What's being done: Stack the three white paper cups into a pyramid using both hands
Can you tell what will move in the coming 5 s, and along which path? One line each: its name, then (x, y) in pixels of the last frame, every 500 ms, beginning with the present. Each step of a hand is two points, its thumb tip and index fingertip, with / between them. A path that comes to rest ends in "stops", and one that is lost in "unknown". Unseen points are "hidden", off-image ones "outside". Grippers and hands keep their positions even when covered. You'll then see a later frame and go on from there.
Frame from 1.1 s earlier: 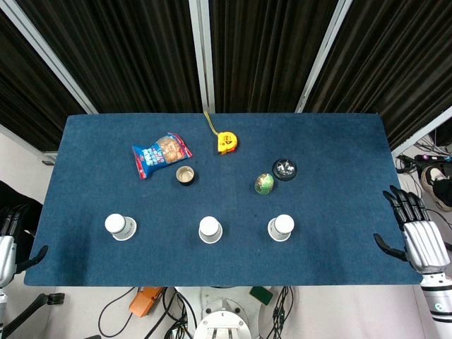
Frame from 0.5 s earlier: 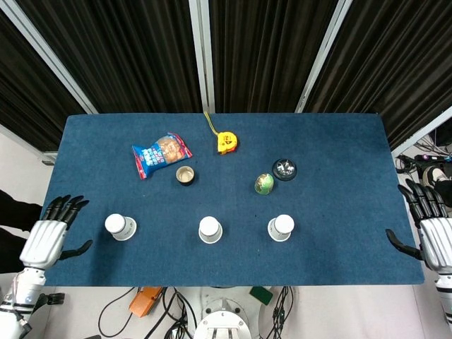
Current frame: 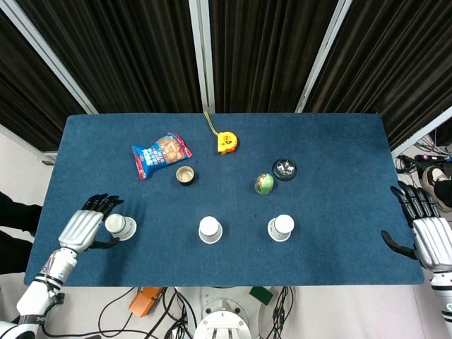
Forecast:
white paper cup: (121, 227) (122, 227) (132, 225) (159, 224) (180, 226) (186, 228) stops
white paper cup: (281, 228) (281, 228) (281, 228) (281, 228) (281, 228) (281, 228) (281, 228) (281, 228) (281, 228) (275, 227) (243, 219)
left robot hand: (119, 239)/(124, 201) (116, 238)/(120, 209) (125, 233)/(128, 211) (153, 231)/(157, 209) (174, 233)/(181, 211) (181, 236)/(189, 212) (177, 237)/(183, 208) (156, 232)/(161, 198) (130, 230)/(132, 195) (119, 231)/(118, 196) (97, 235)/(94, 201)
right robot hand: (382, 231)/(391, 187) (380, 230)/(389, 187) (381, 231)/(390, 187) (383, 232)/(393, 188) (386, 232)/(396, 189) (382, 233)/(391, 190) (360, 236)/(359, 194) (319, 240)/(305, 203) (291, 238)/(276, 212) (282, 234)/(270, 212) (252, 227)/(237, 203)

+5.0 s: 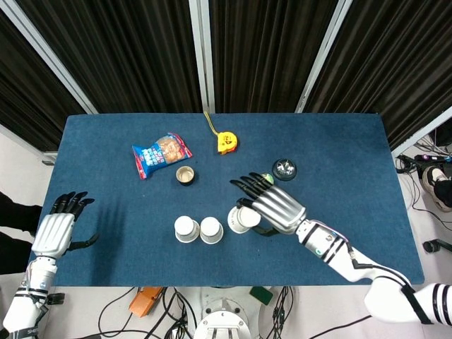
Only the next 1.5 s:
white paper cup: (243, 219) (196, 225) (190, 223) (190, 222)
left robot hand: (97, 235)/(94, 201) (95, 240)/(91, 204) (94, 239)/(90, 205) (87, 235)/(81, 201)
right robot hand: (252, 227)/(237, 203) (203, 231)/(184, 209) (197, 229)/(177, 208) (211, 218)/(181, 184)

